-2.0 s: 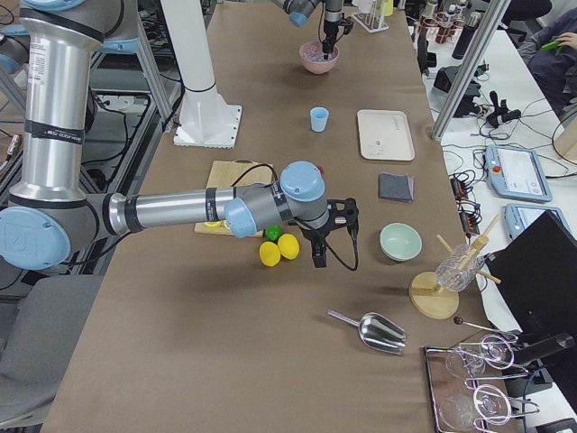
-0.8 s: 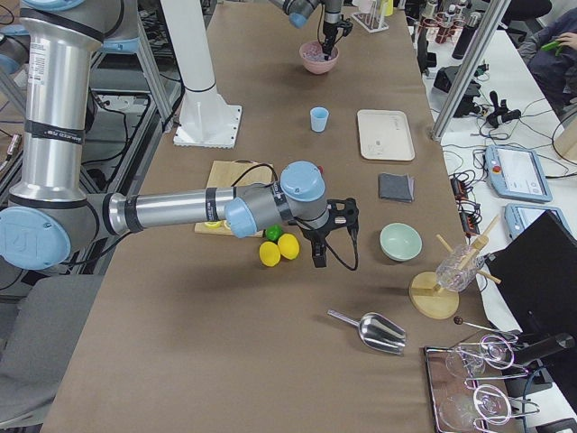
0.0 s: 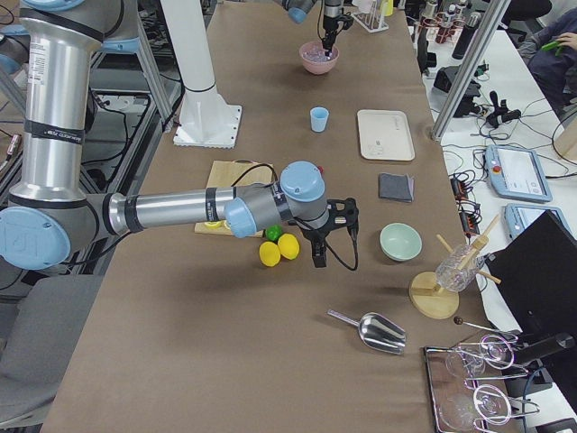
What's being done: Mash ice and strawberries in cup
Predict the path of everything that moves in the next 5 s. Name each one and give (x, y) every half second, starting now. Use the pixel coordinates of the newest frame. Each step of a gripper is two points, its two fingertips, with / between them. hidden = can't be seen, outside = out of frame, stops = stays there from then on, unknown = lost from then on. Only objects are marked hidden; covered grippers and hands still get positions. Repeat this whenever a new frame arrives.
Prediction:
ice cube: (327, 55) (328, 60) (327, 68) (323, 84) (318, 99) hidden hidden hidden hidden hidden hidden
robot's left gripper: (328, 56)/(326, 58) (329, 55)/(328, 57) (324, 77)/(323, 79) (319, 100)/(319, 102) (317, 106)/(317, 108) (315, 106)/(316, 110) (315, 92)/(315, 100) (322, 53)/(317, 64) (333, 18)/(326, 28) outside outside
robot's right gripper: (321, 232)/(323, 262) (321, 232)/(323, 262) (320, 233)/(322, 262) (320, 233)/(322, 262) (321, 232)/(323, 262) (321, 230)/(323, 260) (326, 224)/(328, 254) (335, 203)/(334, 230) (340, 175)/(337, 197) (334, 159)/(331, 180) (328, 155)/(325, 174)

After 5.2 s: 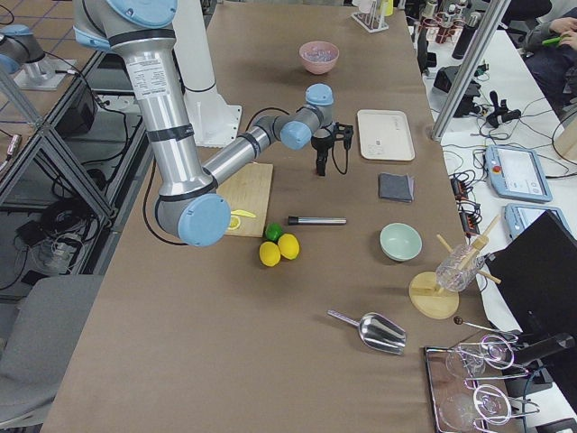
red strawberry: (319, 170) (319, 170) (319, 170) (319, 170) (319, 170) (319, 169) (320, 159) (325, 139) (328, 119) (326, 109) (320, 103)
robot's right gripper: (326, 157)/(323, 175) (323, 160)/(321, 177) (327, 160)/(323, 177) (325, 162)/(322, 179) (321, 163)/(318, 178) (319, 166)/(316, 177) (318, 162)/(317, 167) (324, 135)/(323, 140) (327, 115)/(327, 121) (325, 105)/(325, 110) (319, 104)/(319, 109)

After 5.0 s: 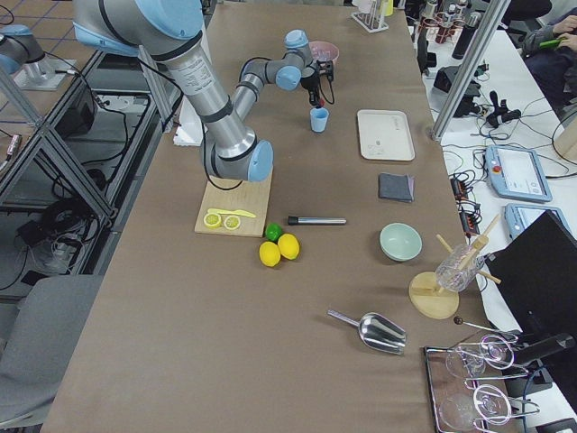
robot's right gripper: (319, 104)/(319, 109) (321, 100)/(321, 111) (320, 102)/(319, 116) (326, 116)/(325, 131) (332, 139)/(334, 154) (333, 165)/(336, 182) (336, 191)/(338, 209) (332, 207)/(333, 226) (326, 208)/(327, 224) (326, 210)/(327, 225) (331, 216)/(331, 231)

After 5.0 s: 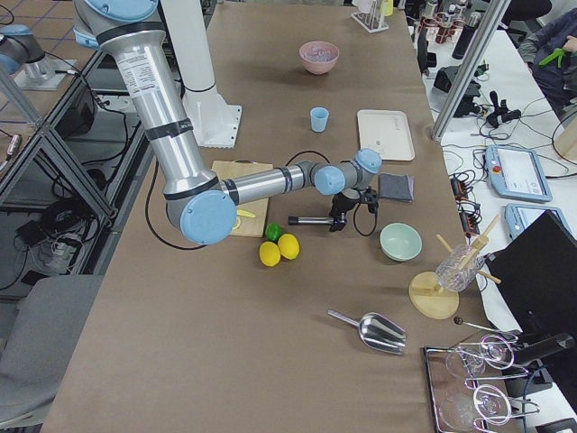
steel muddler with black tip: (317, 220) (317, 220) (317, 219) (323, 207) (327, 192) (329, 166) (331, 148) (333, 134) (329, 110) (325, 88) (324, 90)
robot's right gripper: (331, 216)/(331, 231) (332, 216)/(332, 228) (332, 219)/(332, 225) (338, 207)/(338, 213) (341, 192)/(343, 197) (342, 159)/(345, 164) (343, 138)/(347, 143) (342, 122)/(347, 126) (337, 96)/(342, 99) (332, 69)/(337, 72) (329, 65)/(334, 67)

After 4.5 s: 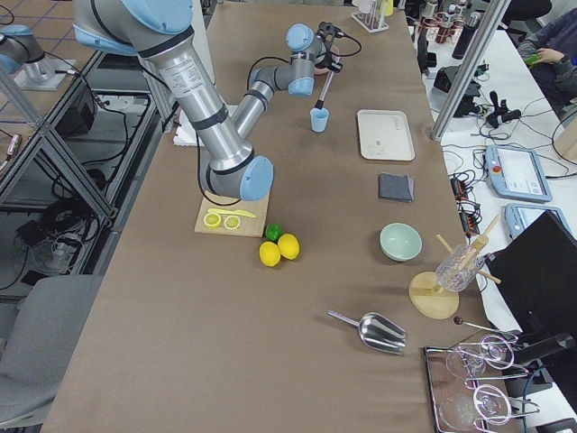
steel muddler with black tip: (325, 88) (325, 89) (324, 91) (322, 90) (321, 89) (323, 91) (323, 97) (323, 99) (324, 91) (324, 82) (323, 108)
robot's right gripper: (332, 71)/(338, 73) (329, 64)/(334, 66) (325, 75)/(331, 78) (319, 83)/(324, 86) (323, 73)/(328, 76) (327, 68)/(332, 70) (325, 83)/(331, 86) (325, 82)/(331, 85) (331, 66)/(336, 69) (334, 61)/(338, 66) (333, 89)/(336, 95)

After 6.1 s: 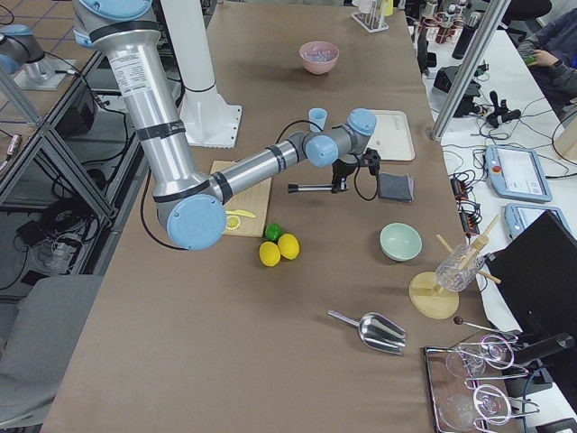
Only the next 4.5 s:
steel muddler with black tip: (317, 188) (320, 202) (320, 212) (319, 214) (318, 215) (316, 216) (316, 216) (316, 216) (316, 216) hidden
robot's right gripper: (332, 183)/(333, 189) (336, 207)/(337, 214) (335, 211)/(336, 218) (332, 213)/(333, 219) (331, 213)/(332, 219) (332, 213)/(333, 223) (333, 206)/(336, 226) (343, 207)/(346, 228) (346, 234)/(352, 258) (324, 262)/(328, 289)

